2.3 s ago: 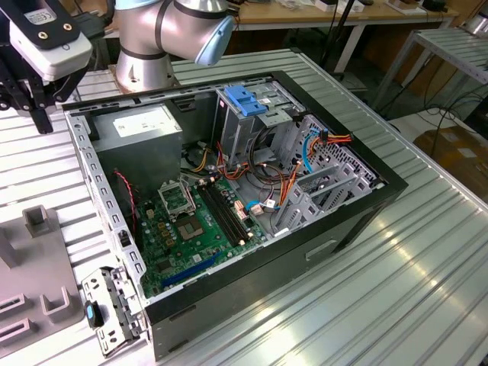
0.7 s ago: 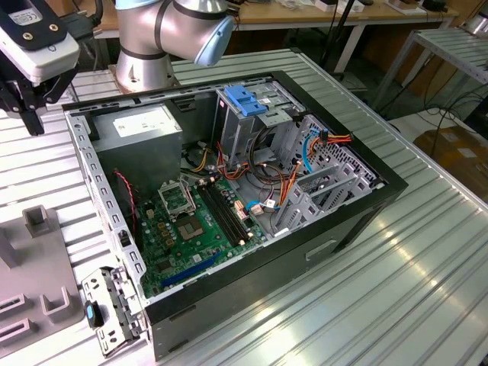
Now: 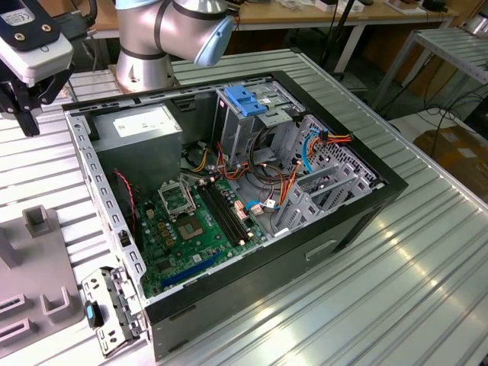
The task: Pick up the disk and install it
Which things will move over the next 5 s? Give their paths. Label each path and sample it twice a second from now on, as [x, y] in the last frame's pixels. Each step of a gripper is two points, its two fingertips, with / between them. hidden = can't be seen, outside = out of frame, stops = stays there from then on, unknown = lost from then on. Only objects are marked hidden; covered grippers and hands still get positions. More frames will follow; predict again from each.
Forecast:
gripper: [37, 136]/[36, 136] [33, 137]/[32, 137] [29, 138]/[29, 138] [26, 138]/[26, 139] [24, 139]/[23, 139] [21, 140]/[21, 140] [19, 140]/[18, 140] [15, 141]/[14, 141] [13, 142]/[12, 142] [10, 142]/[9, 142] [6, 143]/[5, 143]

